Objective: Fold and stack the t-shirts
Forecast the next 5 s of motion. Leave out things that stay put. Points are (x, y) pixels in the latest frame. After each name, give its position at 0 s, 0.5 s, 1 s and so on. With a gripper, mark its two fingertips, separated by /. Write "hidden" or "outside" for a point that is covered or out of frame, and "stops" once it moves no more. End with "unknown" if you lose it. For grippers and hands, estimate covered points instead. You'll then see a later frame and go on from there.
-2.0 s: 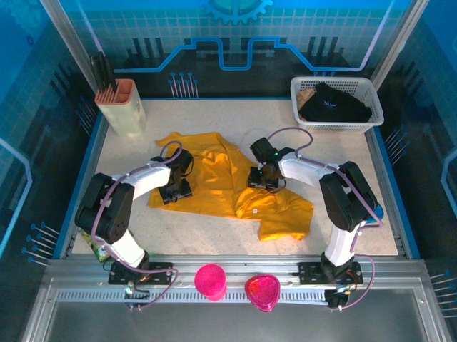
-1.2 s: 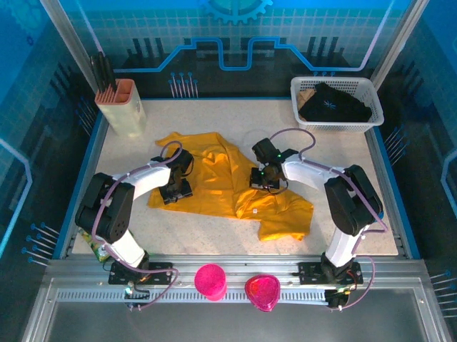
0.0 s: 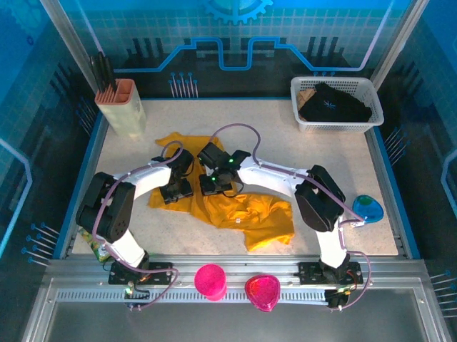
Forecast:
orange t-shirt: (218, 194) (219, 194) (219, 194) (219, 194) (219, 194) (220, 194) (228, 176) (228, 165) (231, 159) stops
robot's left gripper: (171, 196)/(184, 193) (171, 196)/(184, 193) (171, 196)/(184, 193) (171, 196)/(184, 193) (171, 196)/(184, 193) (171, 196)/(184, 193) (171, 196)/(184, 193) (172, 195)/(184, 193) (172, 195)/(185, 192) (172, 195)/(188, 193) (193, 139)/(208, 138)
robot's right gripper: (208, 189)/(208, 189) (208, 180)/(218, 179) (248, 176)/(258, 177) (241, 182)/(250, 183) (240, 185)/(244, 185) (245, 183)/(245, 183) (257, 149)/(258, 149) (268, 113)/(269, 112) (275, 88)/(275, 88) (254, 97)/(269, 89) (283, 157)/(290, 158)

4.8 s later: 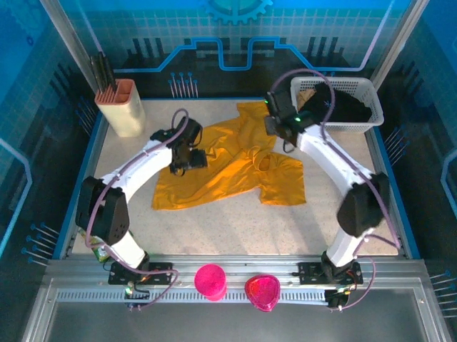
orange t-shirt: (231, 159) (231, 159) (232, 163) (235, 169) (237, 173) (237, 173) (236, 173) (234, 173) (233, 172) stops
robot's left gripper: (179, 163)/(199, 161) (218, 134)/(223, 134) (227, 138)/(232, 137) (228, 137)/(232, 137) (230, 132)/(244, 132) (227, 160)/(241, 162) (214, 189)/(228, 191) (200, 195)/(214, 197) (193, 199)/(207, 201) (189, 191)/(211, 195) (163, 170)/(179, 167)
robot's right gripper: (277, 121)/(292, 119) (282, 184)/(283, 184) (282, 185)/(282, 185) (296, 218)/(296, 219) (299, 172)/(308, 177) (287, 156)/(295, 158) (289, 155)/(290, 155) (295, 137)/(295, 137) (287, 122)/(287, 122) (282, 124)/(291, 120) (295, 152)/(296, 152)

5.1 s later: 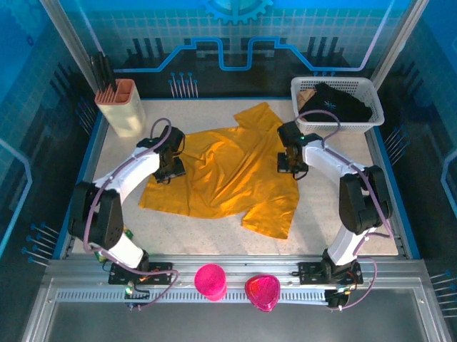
orange t-shirt: (229, 172) (231, 172) (233, 175) (236, 180) stops
robot's left gripper: (163, 173)/(175, 170) (168, 179)/(176, 176) (162, 192)/(171, 189) (157, 193)/(171, 186) (159, 167)/(168, 163) (167, 181)/(173, 178) (169, 183)/(174, 181) (171, 188)/(178, 187) (165, 200)/(172, 198) (160, 186)/(170, 183) (164, 164)/(170, 162)
robot's right gripper: (292, 167)/(293, 167) (297, 182)/(297, 183) (307, 190)/(308, 190) (314, 194)/(315, 194) (276, 140)/(279, 141) (232, 135)/(232, 135) (221, 139)/(222, 139) (222, 138)/(223, 138) (228, 132)/(229, 132) (227, 122)/(227, 123) (198, 138)/(199, 138)

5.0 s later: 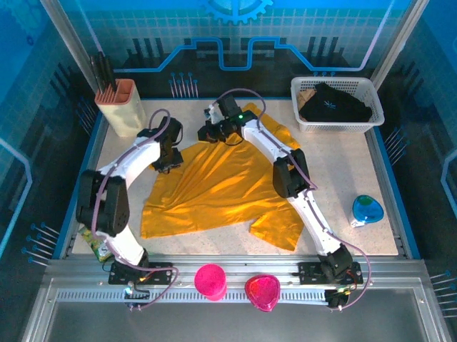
robot's left gripper: (164, 164)/(170, 163) (166, 177)/(169, 176) (168, 180)/(171, 179) (168, 181)/(171, 180) (174, 168)/(177, 167) (172, 163)/(175, 162) (161, 150)/(170, 149) (166, 140)/(175, 139) (164, 131)/(176, 130) (171, 133)/(171, 133) (151, 131)/(152, 131)
robot's right gripper: (198, 138)/(199, 138) (192, 149)/(193, 150) (191, 151)/(191, 151) (198, 141)/(198, 141) (205, 136)/(205, 137) (221, 142)/(222, 142) (212, 132)/(215, 135) (254, 129)/(263, 131) (263, 153)/(273, 155) (267, 158)/(277, 159) (275, 160)/(285, 162)

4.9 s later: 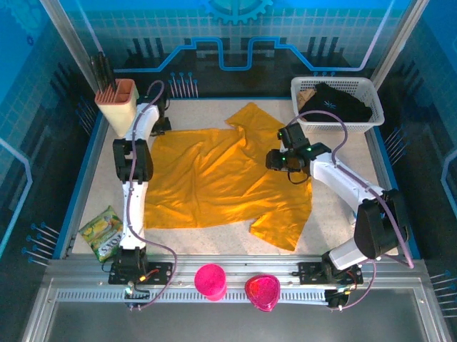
robot's right gripper: (274, 160)/(283, 161) (289, 176)/(292, 177) (307, 195)/(308, 195) (303, 182)/(306, 183) (290, 207)/(291, 207) (290, 217)/(291, 217) (286, 200)/(287, 200) (275, 135)/(282, 135) (269, 127)/(282, 129) (272, 130)/(273, 131) (269, 133)/(270, 133)

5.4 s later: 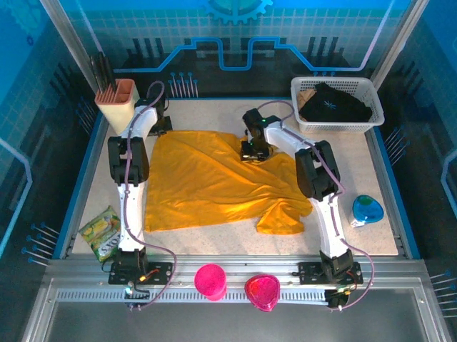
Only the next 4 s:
orange t-shirt: (227, 182) (227, 182) (227, 182) (227, 182) (227, 182) (227, 182) (227, 182) (227, 182) (226, 165)
robot's left gripper: (158, 130)/(158, 130) (158, 130)/(158, 130) (158, 130)/(158, 130) (158, 131)/(159, 130) (158, 131)/(159, 130) (158, 131)/(159, 131) (158, 131)/(159, 131) (159, 131)/(160, 131) (157, 102)/(157, 102)
robot's right gripper: (248, 158)/(256, 159) (271, 141)/(281, 143) (278, 155)/(282, 157) (274, 166)/(279, 168) (276, 142)/(282, 145) (278, 153)/(285, 157) (280, 155)/(284, 157) (279, 151)/(279, 151) (282, 111)/(282, 111)

